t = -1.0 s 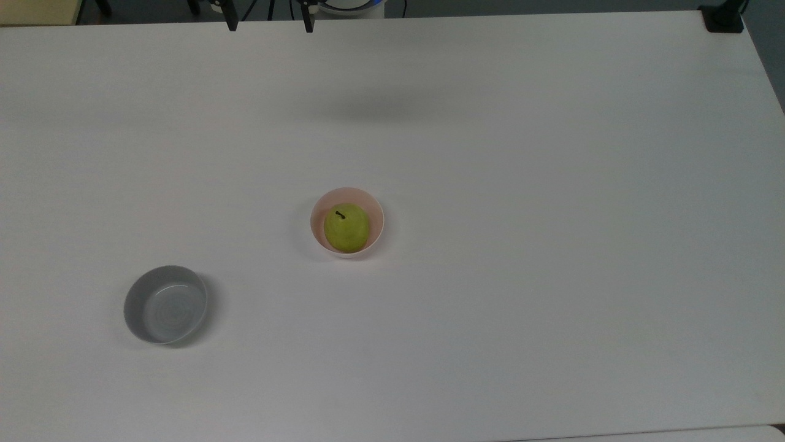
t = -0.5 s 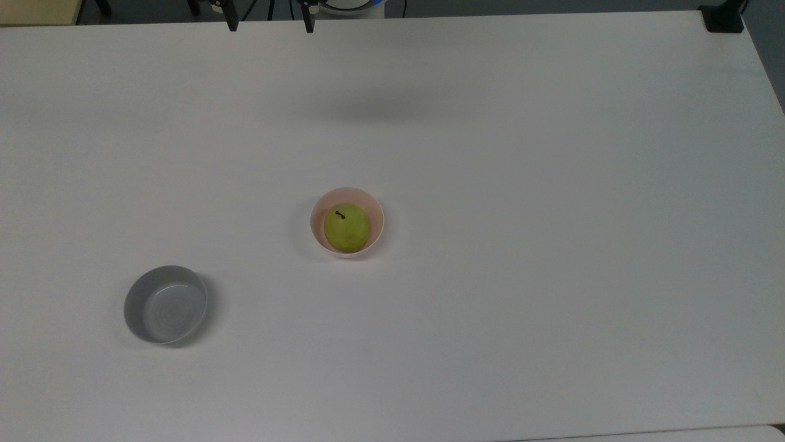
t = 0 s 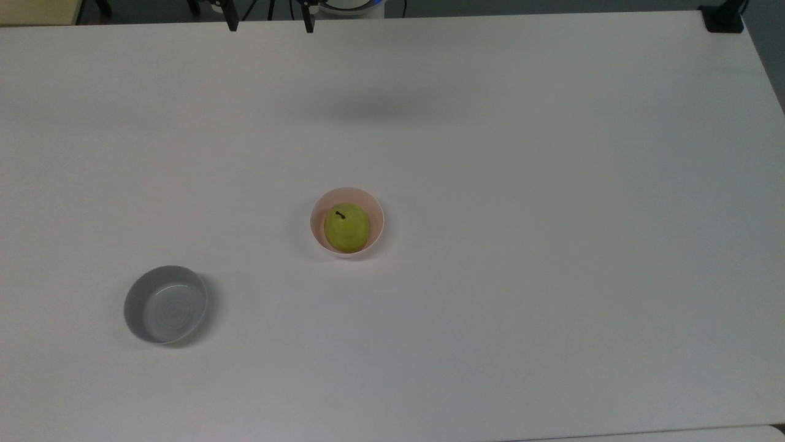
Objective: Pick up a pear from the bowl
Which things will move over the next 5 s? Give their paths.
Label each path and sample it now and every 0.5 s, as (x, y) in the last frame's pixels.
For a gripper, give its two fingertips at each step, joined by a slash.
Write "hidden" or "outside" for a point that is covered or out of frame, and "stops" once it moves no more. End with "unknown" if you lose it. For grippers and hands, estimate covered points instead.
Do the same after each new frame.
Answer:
green pear: (347, 228) (347, 228) (347, 228) (347, 228) (347, 228) (347, 228) (347, 228) (346, 228) (347, 228) (333, 217) (260, 169)
black two-finger gripper: (233, 29)/(309, 32) (233, 30)/(309, 32) (234, 38)/(312, 31) (245, 79)/(318, 62) (271, 139)/(339, 122) (306, 194)/(369, 181) (315, 224)/(374, 211) (323, 230)/(367, 221) (325, 231)/(365, 223) (310, 218)/(352, 211) (233, 169)/(281, 161)

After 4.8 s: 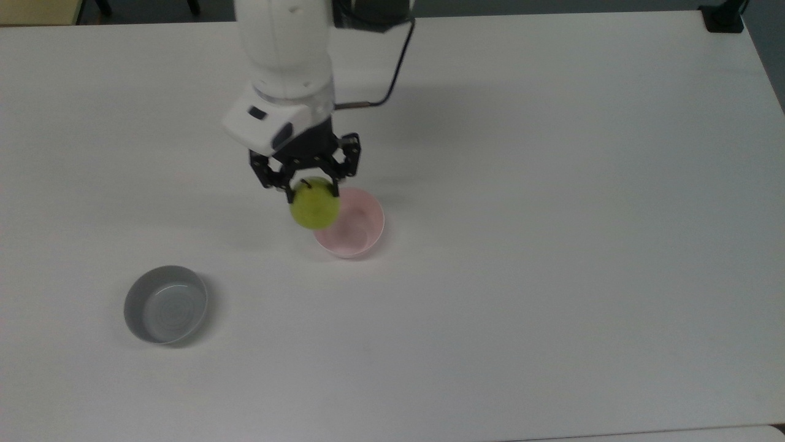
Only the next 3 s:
green pear: (315, 204) (179, 120) (126, 140) (152, 174) (159, 179) stops
black two-finger gripper: (291, 203)/(336, 196) (149, 121)/(200, 110) (97, 140)/(145, 133) (126, 171)/(168, 168) (131, 176)/(179, 173) (109, 137)/(173, 140) (153, 61)/(226, 66)

